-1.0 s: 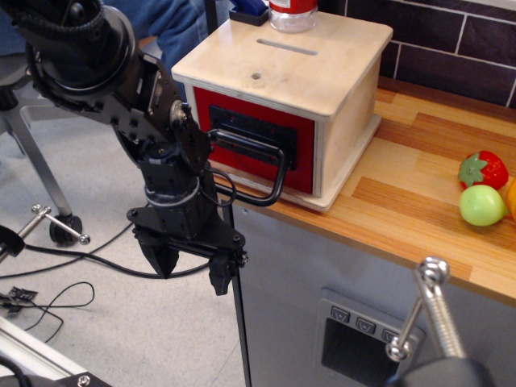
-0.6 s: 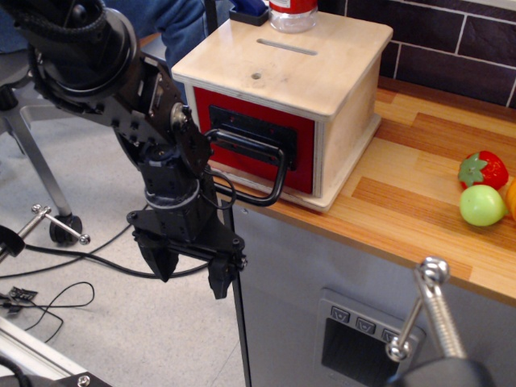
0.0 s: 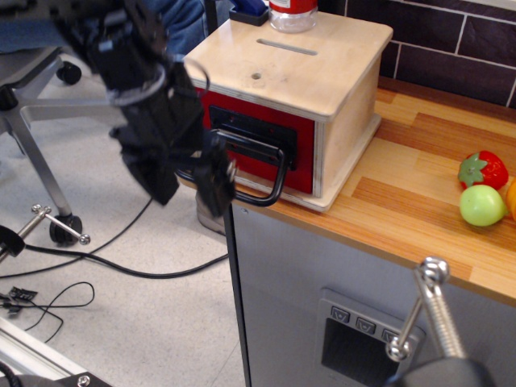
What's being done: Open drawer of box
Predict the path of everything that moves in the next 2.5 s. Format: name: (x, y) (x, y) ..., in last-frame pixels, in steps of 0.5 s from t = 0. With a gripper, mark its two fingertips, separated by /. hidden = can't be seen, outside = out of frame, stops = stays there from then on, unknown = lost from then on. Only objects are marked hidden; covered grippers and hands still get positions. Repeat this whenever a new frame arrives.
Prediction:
wooden drawer with red front and black handle: (256, 141) (256, 141) (256, 141) (249, 151) (237, 167) (221, 189)
light blue bowl: hidden hidden hidden hidden (264, 135) (244, 161)
black robot gripper: (163, 203)/(218, 216) (190, 162)/(249, 170) (199, 175)/(256, 187) (188, 201)/(245, 215) (168, 234)/(223, 251) (140, 273)/(196, 292)

